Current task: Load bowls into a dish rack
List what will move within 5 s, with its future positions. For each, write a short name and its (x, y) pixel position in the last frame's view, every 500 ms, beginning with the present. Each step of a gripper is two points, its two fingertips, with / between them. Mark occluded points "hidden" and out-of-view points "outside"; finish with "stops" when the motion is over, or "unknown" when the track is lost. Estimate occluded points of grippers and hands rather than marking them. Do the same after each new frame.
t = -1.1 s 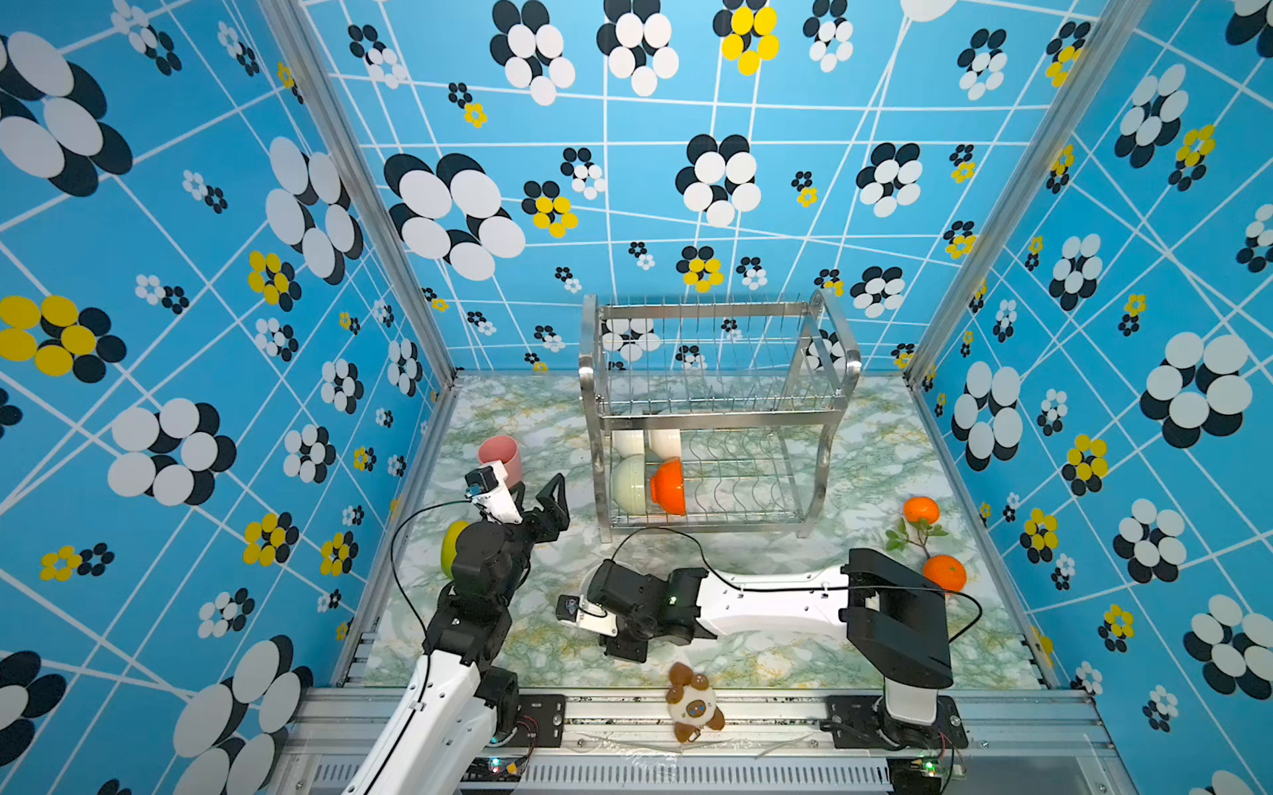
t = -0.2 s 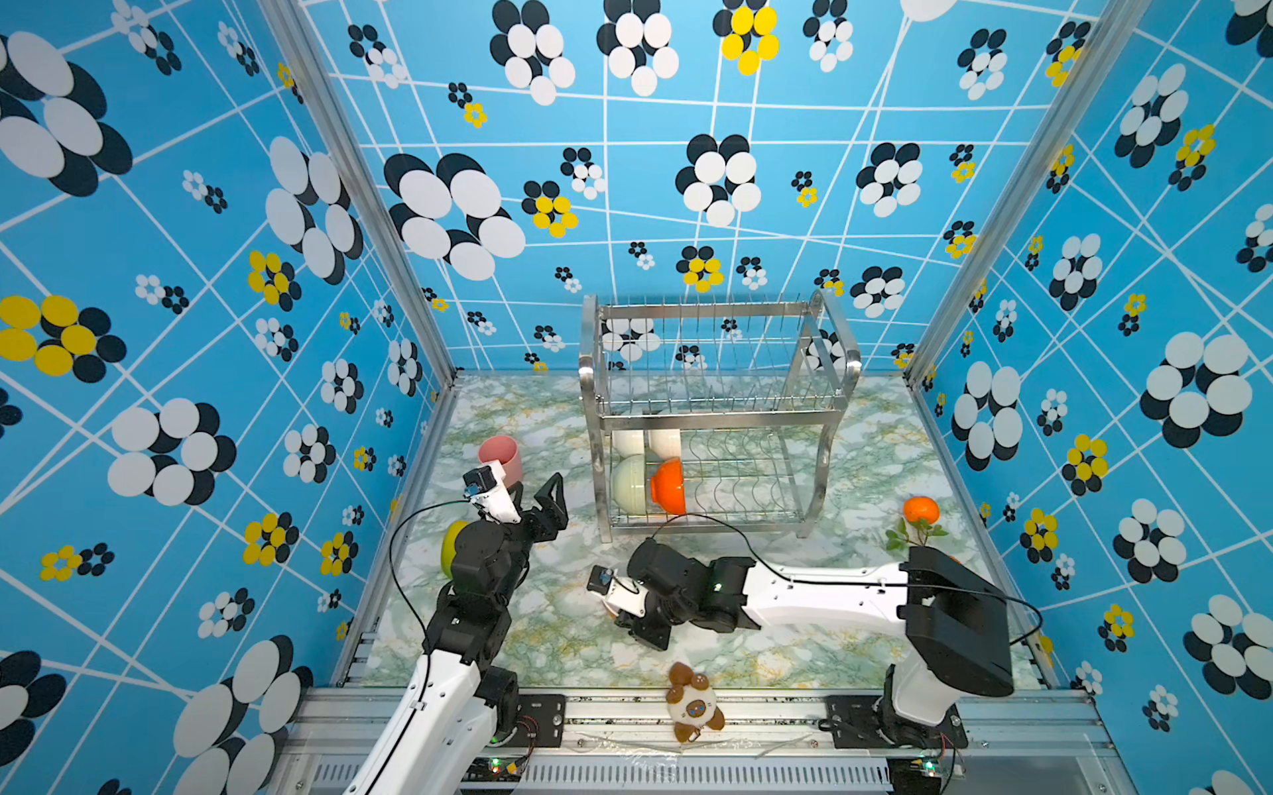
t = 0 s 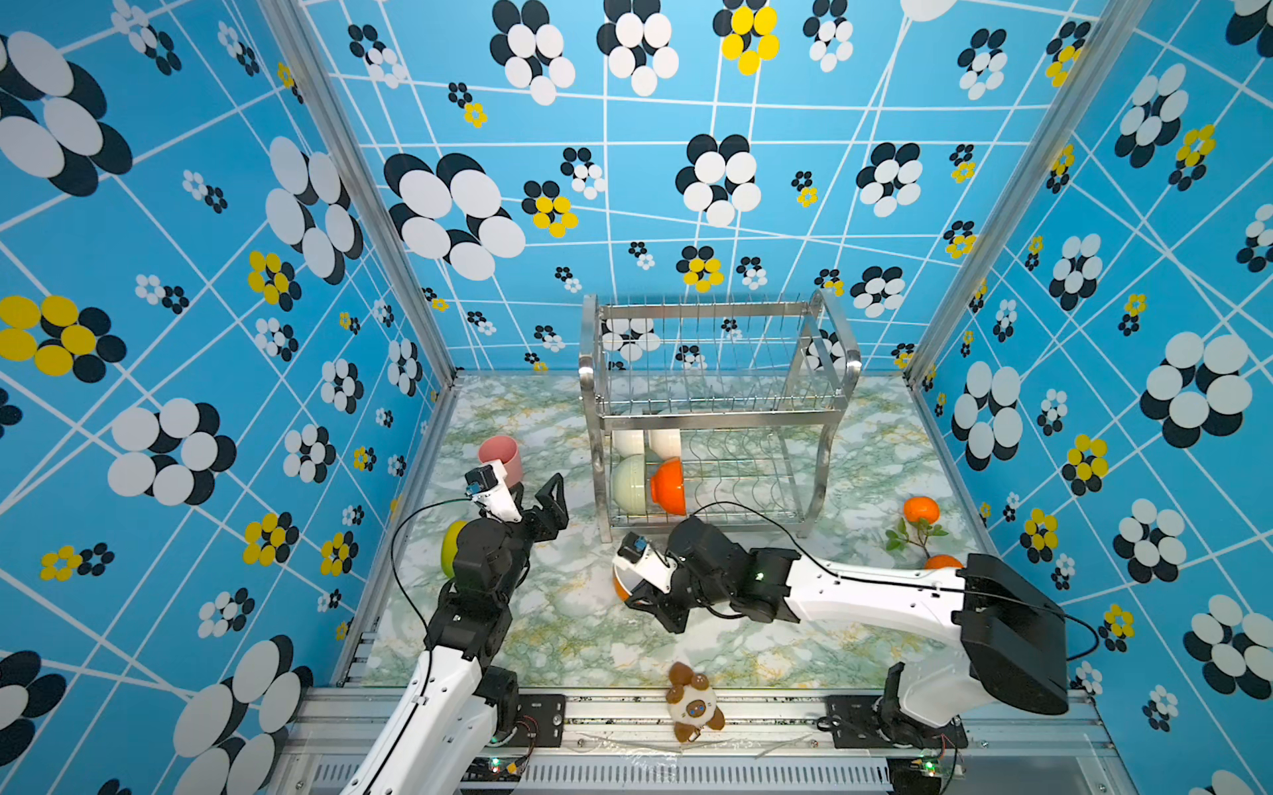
orange bowl: (634, 582) (669, 542) (695, 508) (707, 487) stops
robot's right gripper: (627, 604)/(628, 600) (662, 554)/(663, 553) (698, 499)/(699, 499) (709, 480)/(709, 480) (706, 478)/(707, 478) (704, 479)/(705, 479) (708, 477)/(709, 477) (708, 477)/(711, 478) (715, 475)/(719, 476) (732, 472)/(741, 473) (793, 501)/(812, 498)

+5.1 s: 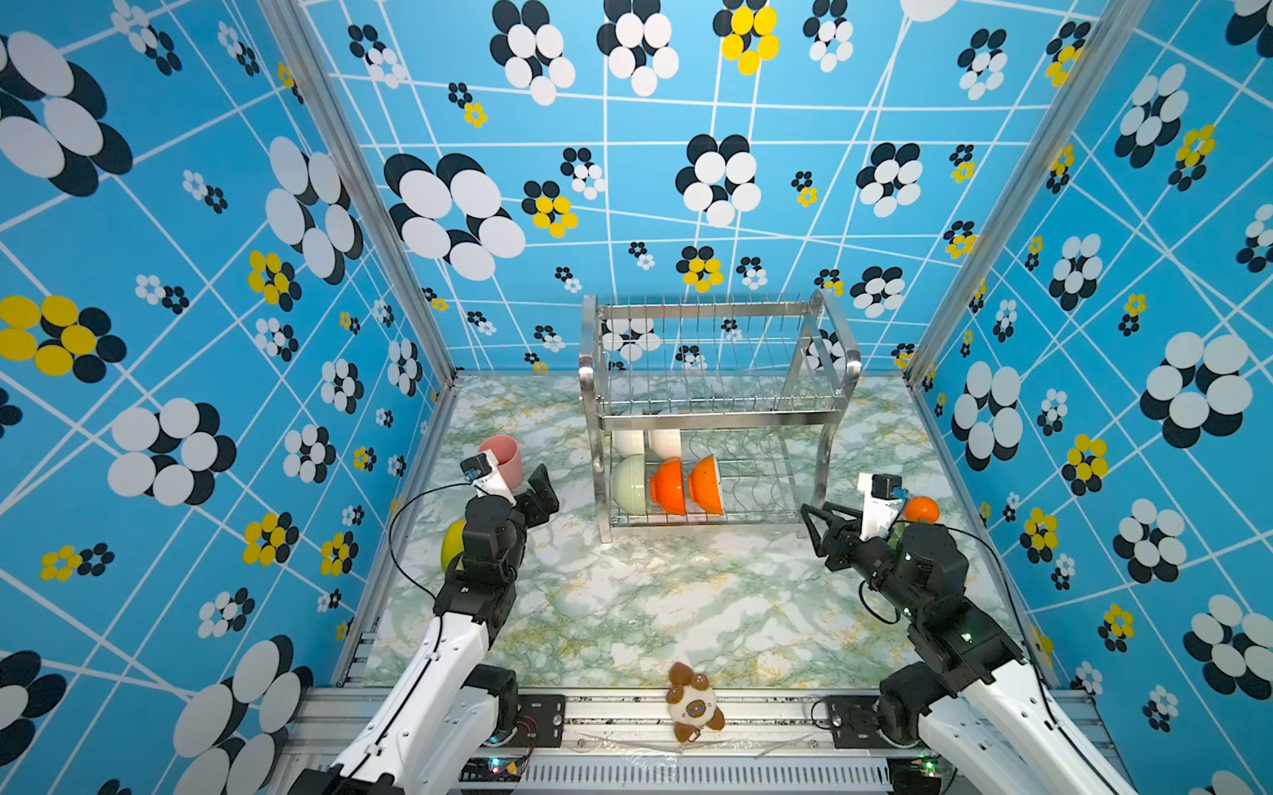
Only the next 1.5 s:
robot's left gripper: (501, 478)/(542, 465) (463, 480)/(513, 465) (489, 483)/(536, 476) (501, 478)/(547, 475)
robot's right gripper: (803, 508)/(823, 505) (862, 518)/(894, 526) (870, 503)/(903, 514) (862, 487)/(893, 494)

